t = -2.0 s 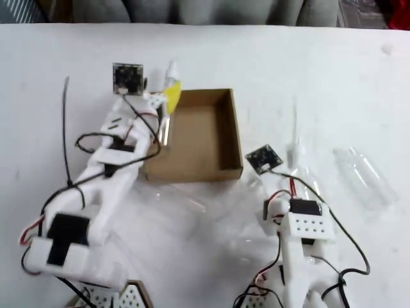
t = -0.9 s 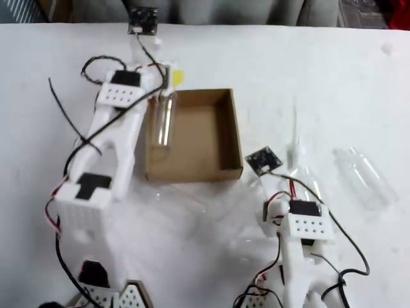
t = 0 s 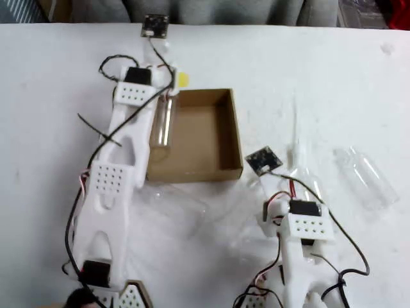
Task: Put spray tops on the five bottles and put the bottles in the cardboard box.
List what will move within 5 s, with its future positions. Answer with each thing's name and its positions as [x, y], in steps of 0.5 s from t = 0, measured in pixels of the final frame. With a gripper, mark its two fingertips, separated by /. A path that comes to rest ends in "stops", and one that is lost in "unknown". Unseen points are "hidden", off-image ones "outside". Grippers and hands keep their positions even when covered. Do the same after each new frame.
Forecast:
clear plastic bottle: [163, 126] [161, 126] [161, 136] [161, 146] [161, 155] stops
white spray top: [170, 80] [161, 82] [162, 87] [162, 91] [165, 93] [160, 91] [148, 92] [138, 93] [132, 91] [128, 91] [127, 93]
left gripper: [187, 77]/[159, 77] [170, 78]/[155, 78] [171, 84]/[156, 83] [172, 90]/[157, 88] [176, 90]/[158, 89] [171, 87]/[154, 86] [160, 89]/[141, 87] [151, 86]/[131, 85] [147, 77]/[125, 80] [143, 71]/[119, 77] [143, 71]/[118, 77]

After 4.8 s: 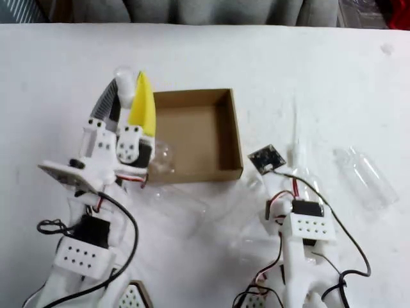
white spray top: [126, 92] [129, 94] [133, 97] [138, 101] [143, 104] [149, 110] [160, 139] stops
left gripper: [142, 71]/[117, 77] [144, 72]/[119, 77] [148, 76]/[125, 80] [153, 80]/[130, 83] [157, 83]/[136, 87] [168, 89]/[142, 90] [183, 94]/[151, 89] [176, 94]/[144, 90] [158, 107]/[125, 104] [128, 134]/[99, 137] [102, 157]/[84, 161]
right gripper: [284, 201]/[290, 198] [284, 201]/[290, 198] [284, 201]/[290, 198] [284, 201]/[290, 198] [284, 201]/[290, 198] [284, 201]/[290, 198] [284, 201]/[290, 198] [284, 201]/[290, 198] [284, 201]/[290, 198] [284, 199]/[290, 195] [263, 204]/[274, 196]

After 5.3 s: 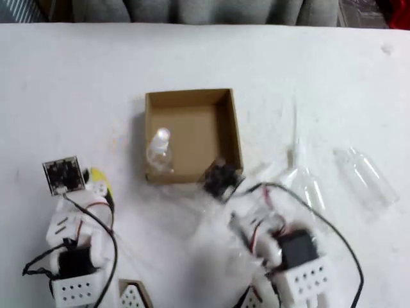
clear plastic bottle: [160, 157] [160, 157] [160, 157] [160, 157] [160, 157] [160, 157] [160, 157] [160, 157] [160, 157] [161, 156] [165, 147]
white spray top: [160, 139] [160, 139] [160, 139] [160, 139] [160, 139] [160, 139] [160, 139] [160, 139] [160, 139] [162, 138] [171, 129]
right gripper: [232, 214]/[250, 200] [178, 206]/[204, 176] [165, 188]/[196, 159] [167, 173]/[201, 146] [196, 150]/[230, 131] [234, 121]/[269, 113] [244, 120]/[279, 114] [233, 120]/[267, 112] [229, 120]/[259, 112] [231, 118]/[253, 112] [239, 116]/[253, 111]

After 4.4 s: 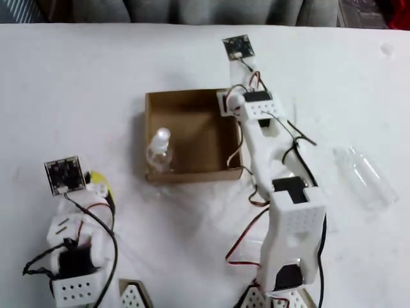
clear plastic bottle: [160, 157] [164, 149] [168, 141] [189, 147] [213, 160] [210, 163] [207, 166] stops
white spray top: [160, 139] [169, 131] [178, 123] [217, 142] [264, 173] [268, 178] [271, 183] stops
cardboard box: [193, 136] [197, 132] [200, 127] [203, 133] [205, 143] [204, 145] stops
left gripper: [92, 171]/[87, 171] [92, 171]/[87, 171] [92, 171]/[87, 171] [92, 171]/[87, 171] [92, 171]/[87, 171] [92, 171]/[87, 171] [92, 171]/[87, 171] [92, 171]/[87, 171] [97, 172]/[93, 172] [101, 172]/[96, 172] [101, 171]/[97, 171]
right gripper: [230, 118]/[253, 112] [237, 116]/[253, 111] [245, 114]/[254, 111] [250, 114]/[260, 109] [257, 117]/[273, 109] [279, 126]/[297, 118] [301, 134]/[320, 128] [306, 165]/[325, 158] [300, 197]/[318, 187] [289, 201]/[305, 189] [279, 195]/[294, 182]

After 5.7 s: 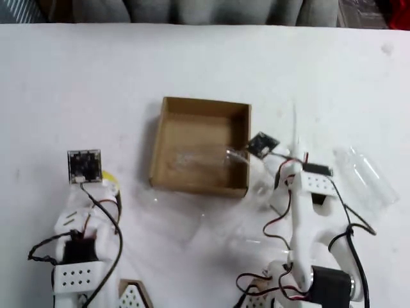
clear plastic bottle: [201, 158] [193, 150] [174, 156] [172, 154] [168, 148] stops
white spray top: [274, 178] [269, 171] [237, 178] [238, 169] [230, 153] [222, 144] [218, 133] [225, 132] [231, 135] stops
left gripper: [101, 171]/[97, 171] [101, 171]/[97, 171] [100, 169]/[95, 170] [100, 169]/[95, 170] [100, 169]/[95, 170] [100, 169]/[95, 170] [100, 169]/[95, 170] [105, 160]/[100, 161] [108, 137]/[103, 137] [122, 115]/[117, 117] [141, 100]/[136, 103]
right gripper: [281, 190]/[290, 180] [275, 183]/[285, 172] [245, 189]/[252, 177] [246, 180]/[252, 167] [238, 163]/[244, 151] [231, 153]/[235, 140] [227, 142]/[231, 129] [235, 141]/[239, 128] [240, 144]/[244, 131] stops

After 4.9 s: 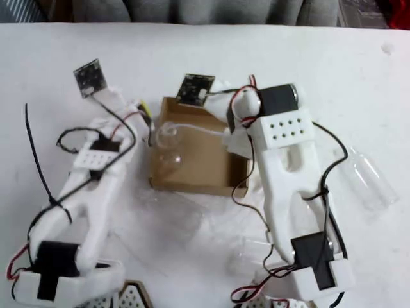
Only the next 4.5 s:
clear plastic bottle: [168, 146] [167, 147] [166, 148] [181, 156] [196, 164] [205, 169] stops
white spray top: [231, 137] [222, 139] [217, 142] [236, 158] [256, 173] [269, 185] [270, 189] stops
left gripper: [141, 101]/[136, 105] [140, 93]/[135, 97] [140, 93]/[135, 97] [141, 95]/[136, 99] [142, 97]/[137, 101] [144, 103]/[138, 107] [146, 110]/[141, 113] stops
right gripper: [240, 146]/[244, 133] [232, 148]/[235, 135] [224, 153]/[227, 135] [227, 150]/[232, 129] [229, 146]/[236, 124] [249, 152]/[260, 130] [279, 182]/[294, 163] [282, 209]/[295, 190] [280, 205]/[291, 189] [278, 202]/[287, 188]

